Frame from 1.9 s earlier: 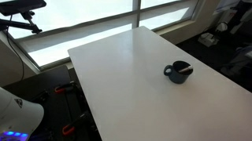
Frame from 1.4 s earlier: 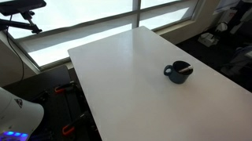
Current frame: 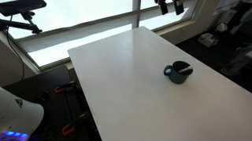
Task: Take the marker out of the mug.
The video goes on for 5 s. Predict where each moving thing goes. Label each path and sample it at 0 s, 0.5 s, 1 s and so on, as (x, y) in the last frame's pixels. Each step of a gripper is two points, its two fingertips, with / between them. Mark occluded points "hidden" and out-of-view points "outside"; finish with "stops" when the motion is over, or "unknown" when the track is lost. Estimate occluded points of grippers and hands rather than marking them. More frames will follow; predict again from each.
gripper: (180, 12)/(166, 13) (184, 31)/(172, 27) (198, 45)/(188, 39) (198, 58)/(190, 48) (202, 75)/(193, 64) (202, 83)/(192, 72) (203, 79)/(193, 68) (205, 67)/(194, 57) (200, 73)/(190, 63) (193, 78)/(185, 69) (193, 79)/(183, 68)

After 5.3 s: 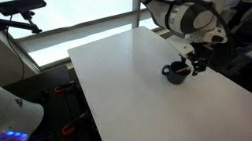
red and white marker: (181, 70) (181, 70) (181, 70) (181, 70) (181, 70) (181, 71) (182, 71) (183, 72) (184, 71) (184, 62) (176, 56)
gripper: (195, 75)/(183, 64) (191, 71)/(180, 60) (188, 71)/(180, 62) (192, 70)/(185, 62) (189, 73)/(182, 65) (189, 73)/(183, 65) (191, 71)/(188, 68) (192, 71)/(189, 68) (192, 70)/(189, 67) (194, 60)/(191, 58) (186, 44)/(182, 42)

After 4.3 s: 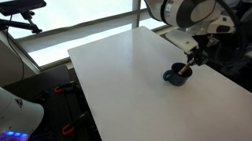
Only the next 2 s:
red and white marker: (185, 69) (182, 55) (168, 58) (153, 61) (142, 64)
gripper: (194, 66)/(190, 63) (192, 52)/(188, 49) (173, 44)/(170, 42) (153, 54)/(150, 52) (148, 62)/(145, 61)

